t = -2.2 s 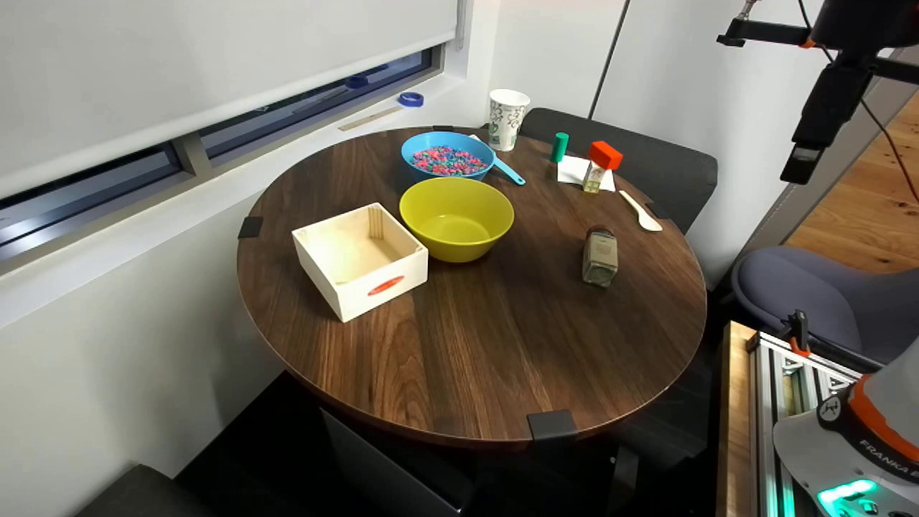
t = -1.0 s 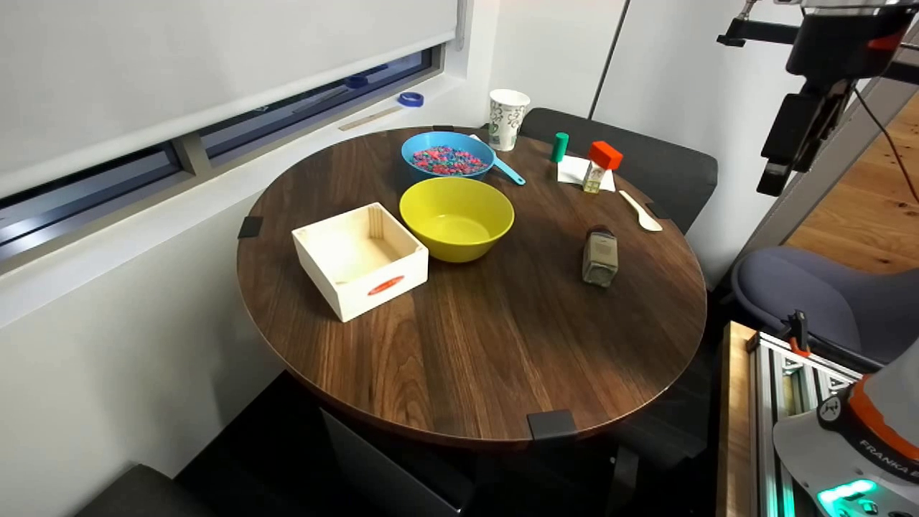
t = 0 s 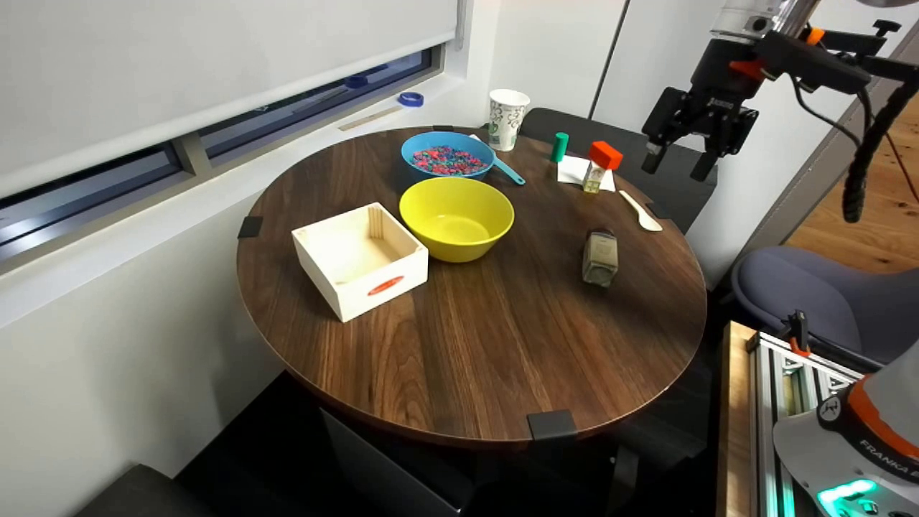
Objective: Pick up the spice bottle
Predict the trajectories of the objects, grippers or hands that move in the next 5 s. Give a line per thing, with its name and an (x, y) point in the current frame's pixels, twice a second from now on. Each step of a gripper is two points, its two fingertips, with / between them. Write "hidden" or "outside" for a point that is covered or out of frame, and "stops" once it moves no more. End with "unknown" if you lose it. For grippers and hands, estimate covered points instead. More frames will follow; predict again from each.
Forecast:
spice bottle with brown cap: (600, 256) (600, 256) (600, 256) (600, 256) (600, 256) (600, 256) (600, 256) (599, 256) (597, 255) (598, 245) (598, 232)
gripper: (695, 179)/(650, 173) (684, 183)/(639, 175) (667, 207)/(620, 195) (642, 224)/(595, 205) (634, 236)/(587, 216) (627, 241)/(582, 222) (617, 243)/(580, 227) (610, 245)/(578, 231) (604, 246)/(581, 235) (605, 231)/(581, 222) (606, 212)/(581, 207)

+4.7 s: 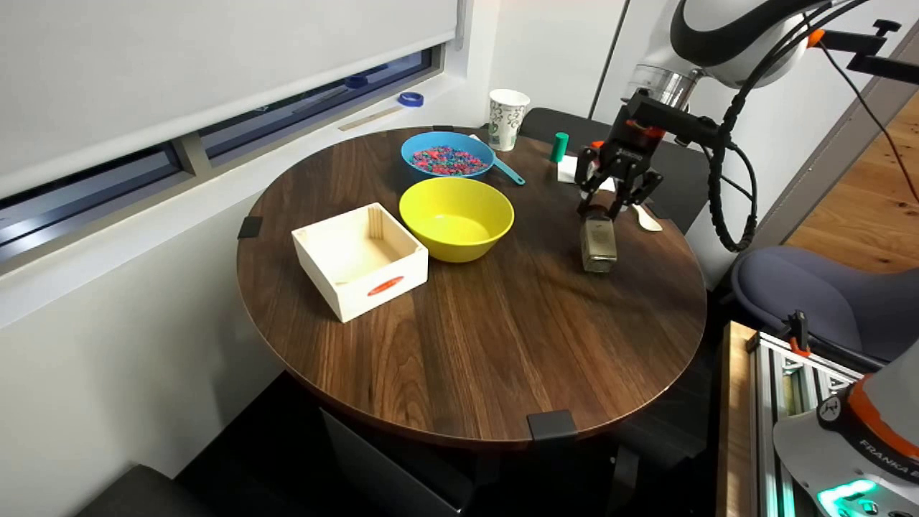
spice bottle with brown cap: (599, 240) (598, 228) (586, 213) (576, 204) (571, 204) (566, 209) stops
gripper: (607, 223)/(582, 216) (606, 207)/(581, 204) (597, 189)/(571, 188) (588, 177)/(561, 175) (584, 174)/(556, 174) (582, 183)/(552, 181) (584, 184)/(555, 182) (584, 185)/(555, 182) (590, 184)/(550, 178) (596, 161)/(542, 148) (598, 130)/(547, 108)

